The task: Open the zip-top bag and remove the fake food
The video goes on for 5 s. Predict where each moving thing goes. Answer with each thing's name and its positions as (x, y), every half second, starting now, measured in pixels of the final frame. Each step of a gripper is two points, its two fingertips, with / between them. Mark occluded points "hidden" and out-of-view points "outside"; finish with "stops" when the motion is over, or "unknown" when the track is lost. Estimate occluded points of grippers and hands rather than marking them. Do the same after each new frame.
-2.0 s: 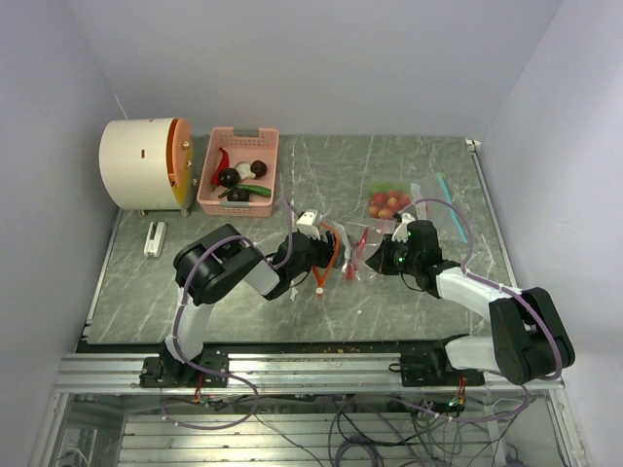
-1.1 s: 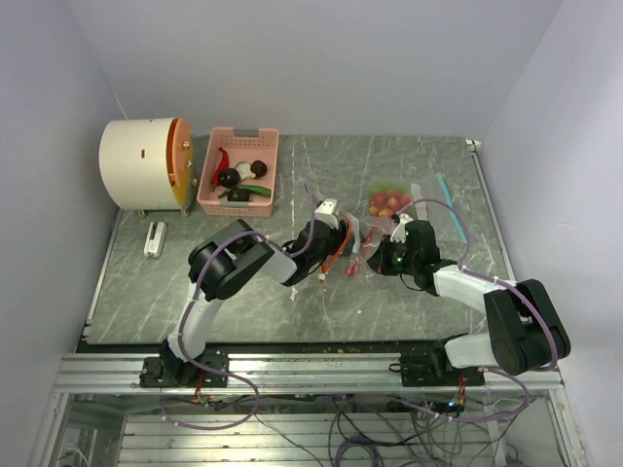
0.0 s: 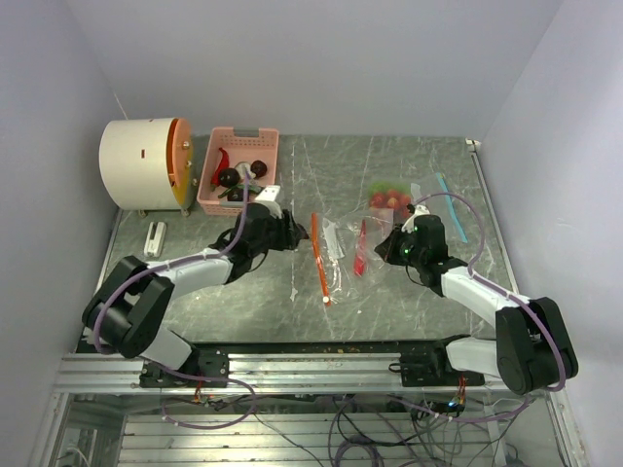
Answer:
red chili pepper: (360, 250) (360, 250) (360, 250) (354, 251) (329, 250) stops
round dark red fruit: (300, 232) hidden hidden (263, 196) stops
robot's left gripper: (286, 231)/(300, 232) (242, 174)/(258, 172) (227, 181)/(252, 176) (292, 246)/(307, 248) (299, 268)/(312, 269) (296, 259)/(311, 261) (284, 259)/(297, 260) (293, 249)/(306, 251) (301, 248)/(315, 252) (307, 260)/(325, 268) (316, 259)/(322, 262)

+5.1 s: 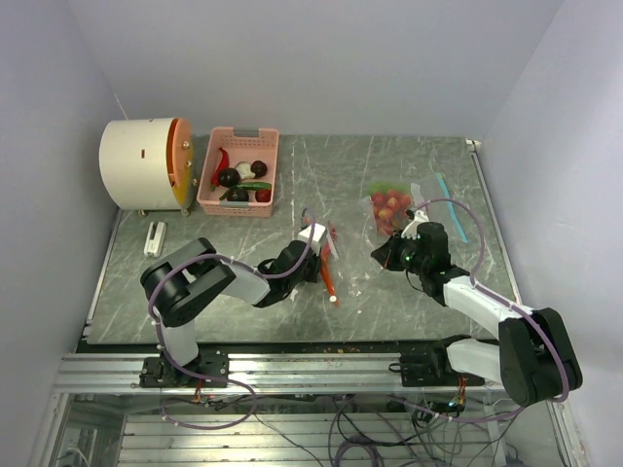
clear bag with orange zipper: (350, 253) (346, 244) (284, 203) (295, 196) (314, 196) (314, 196) (314, 196) (314, 196) (314, 196) (326, 176) (357, 151)
red chili pepper: (325, 250) (314, 230) (239, 192) (262, 188) (277, 187) (250, 174) (240, 171) stops
robot's left gripper: (318, 260)/(319, 261) (306, 250)/(309, 251) (240, 219)/(244, 219) (256, 212)/(260, 212) (266, 208)/(269, 208) (241, 191)/(245, 190) (225, 180)/(253, 174) (238, 227)/(266, 224) (230, 241)/(258, 236) (229, 243)/(257, 238) (230, 246)/(258, 241)
robot's right gripper: (372, 253)/(373, 253) (372, 253)/(373, 253) (372, 249)/(373, 249) (367, 245)/(370, 245) (361, 239)/(371, 239) (362, 241)/(371, 241) (364, 244)/(373, 245) (330, 234)/(354, 229) (287, 234)/(312, 222) (328, 204)/(330, 203) (364, 144)/(366, 144)

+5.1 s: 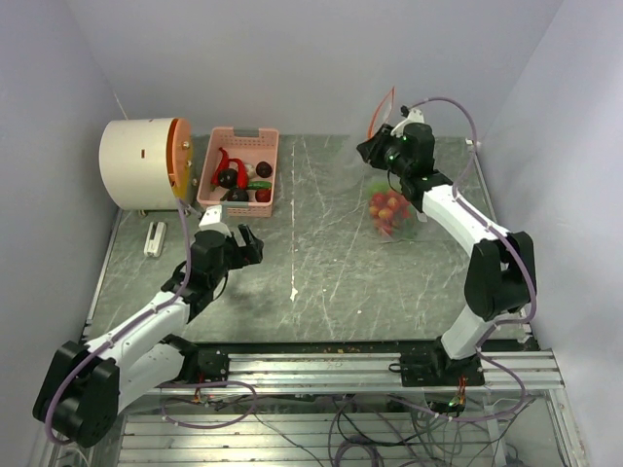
clear bag with orange zipper: (367, 144) (369, 167) (362, 184) (342, 193) (322, 198) stops
clear bag with blue zipper: (413, 208) (413, 208) (397, 213) (370, 231) (349, 249) (349, 249) (347, 242) (346, 233) (344, 224) (354, 240) (358, 254)
red and green fake fruit bunch: (390, 207) (390, 207) (379, 212) (354, 226) (334, 239) (334, 239) (334, 237) (333, 233) (333, 230) (341, 244) (345, 257)
robot's left gripper: (231, 246)/(259, 242) (238, 249)/(265, 245) (242, 247)/(268, 244) (251, 249)/(277, 246) (277, 248)/(302, 251) (289, 250)/(315, 255) (285, 248)/(311, 252) (279, 241)/(307, 247) (269, 217)/(299, 224) (273, 211)/(301, 218) (288, 193)/(313, 202)
robot's right gripper: (359, 147)/(364, 149) (386, 178)/(412, 187) (382, 212)/(407, 221) (319, 236)/(346, 235) (397, 224)/(418, 234) (386, 249)/(393, 253) (400, 222)/(401, 222) (415, 179)/(415, 179) (377, 181)/(377, 180) (369, 221)/(370, 221) (374, 223)/(376, 223)

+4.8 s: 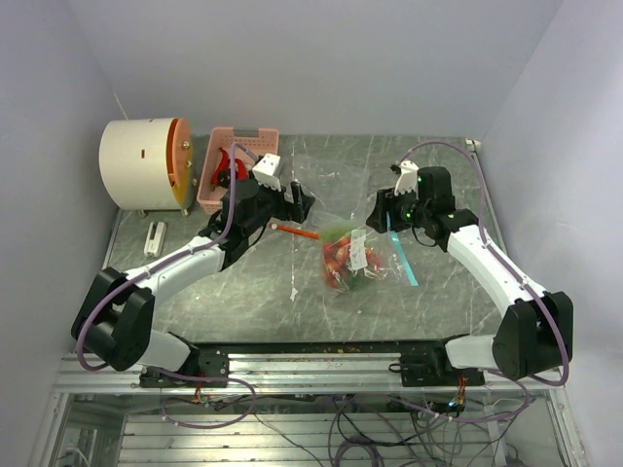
clear bag with blue zipper: (362, 256) (351, 251) (344, 247) (346, 243) (346, 243) (347, 246) (349, 252) (349, 252) (349, 252) (338, 241) (325, 224)
red and green fake fruit bunch: (349, 258) (340, 254) (334, 250) (335, 242) (334, 244) (334, 247) (336, 255) (336, 255) (336, 255) (323, 246) (311, 228)
robot's left gripper: (285, 189)/(311, 198) (292, 191)/(316, 202) (323, 174)/(332, 196) (331, 177)/(326, 199) (351, 194)/(340, 216) (344, 206)/(344, 206) (342, 219)/(342, 219) (342, 220)/(342, 220) (341, 219)/(341, 219) (337, 210)/(337, 210) (325, 189)/(325, 189)
robot's right gripper: (367, 222)/(381, 218) (372, 218)/(372, 217) (350, 221)/(350, 220) (345, 212)/(345, 211) (344, 214)/(344, 214) (345, 213)/(345, 211) (344, 198)/(351, 187) (327, 200)/(329, 197) (331, 200)/(333, 198) (333, 198)/(333, 197) (336, 200)/(337, 199)

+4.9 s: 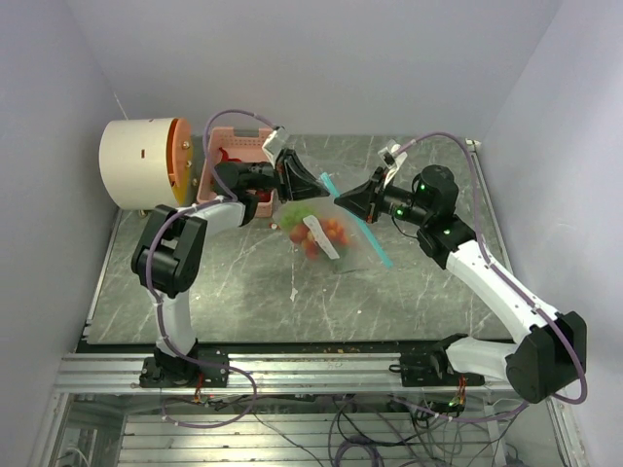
clear bag with blue zipper: (329, 229) (300, 195) (319, 203) (331, 228) (338, 238) (339, 239) (345, 239) (379, 225) (370, 235) (368, 245) (370, 248)
red and green fake fruit bunch: (314, 231) (287, 206) (308, 214) (323, 244) (328, 252) (329, 252) (333, 251) (382, 233) (370, 237) (367, 248) (370, 250)
robot's left gripper: (327, 192)/(327, 192) (285, 146)/(285, 146) (325, 171)/(325, 171) (330, 196)/(330, 196) (334, 206)/(334, 206) (333, 210)/(333, 210) (335, 211)/(335, 211) (328, 179)/(329, 190) (304, 180)/(322, 180) (327, 224)/(337, 227) (337, 249)/(350, 257)
robot's right gripper: (336, 200)/(337, 199) (348, 217)/(349, 216) (349, 232)/(350, 231) (353, 235)/(356, 232) (361, 221)/(377, 213) (351, 217)/(371, 207) (362, 219)/(363, 219) (390, 190)/(391, 190) (371, 219)/(372, 219) (349, 222)/(350, 222) (349, 220)/(350, 220)

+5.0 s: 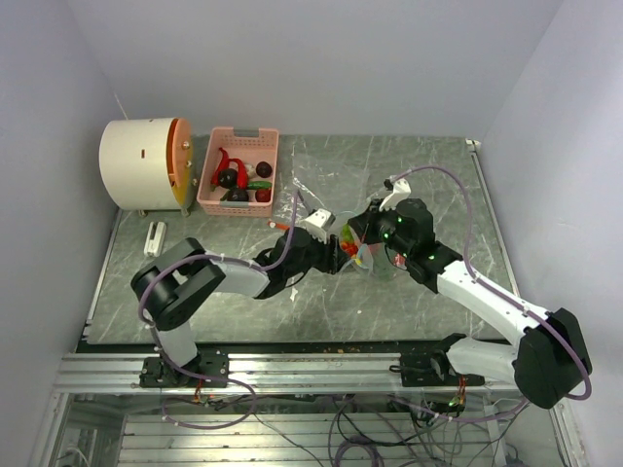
clear bag with blue zipper: (370, 248) (370, 247) (370, 247) (371, 246) (372, 248) (372, 249) (370, 250) (372, 251) (379, 254) stops
red and green fake fruit bunch: (370, 250) (370, 250) (370, 250) (371, 248) (375, 246) (377, 245) (373, 246) (379, 249) (388, 251) stops
robot's left gripper: (337, 249)/(349, 256) (345, 249)/(359, 257) (354, 255)/(354, 255) (356, 243)/(356, 243) (351, 255)/(352, 256) (343, 264)/(345, 266) (341, 260)/(356, 271) (340, 261)/(355, 271) (341, 264)/(356, 274) (360, 267)/(362, 268) (359, 271)/(372, 280)
robot's right gripper: (349, 220)/(350, 220) (347, 225)/(348, 225) (347, 225)/(348, 225) (354, 224)/(355, 223) (361, 217)/(384, 215) (393, 216)/(416, 226) (387, 234)/(388, 235) (394, 219)/(395, 219) (396, 229)/(397, 230) stops

